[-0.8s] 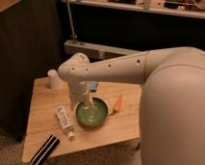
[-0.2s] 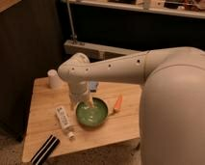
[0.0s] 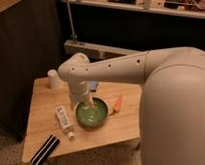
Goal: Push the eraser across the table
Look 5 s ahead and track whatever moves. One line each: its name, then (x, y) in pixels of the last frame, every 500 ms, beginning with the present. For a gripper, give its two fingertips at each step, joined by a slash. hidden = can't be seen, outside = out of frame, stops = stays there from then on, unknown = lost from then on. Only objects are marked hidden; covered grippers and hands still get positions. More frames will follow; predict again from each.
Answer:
robot's right gripper: (72, 108)/(92, 106) (72, 108)/(92, 106) (72, 108)/(92, 106) (72, 108)/(92, 106) (64, 119)/(84, 115) (53, 135)/(73, 129) (55, 143)/(61, 140) (53, 150)/(54, 149) (50, 160)/(52, 159) (48, 163)/(49, 161) (44, 163)/(46, 162)

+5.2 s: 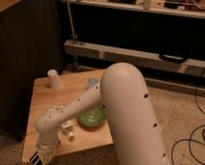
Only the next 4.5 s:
black eraser with white stripes: (45, 151) (44, 148) (46, 144) (44, 141) (43, 137) (42, 133) (40, 129) (39, 125) (38, 121) (35, 117)
robot's right gripper: (43, 163)/(45, 162) (42, 159)/(43, 158) (46, 152)/(47, 151) (43, 149)/(45, 148) (42, 144)/(43, 144) (41, 139)/(43, 138) (40, 136)/(41, 135) (39, 132)/(40, 131) (38, 126)/(40, 125) (36, 121)/(37, 120)

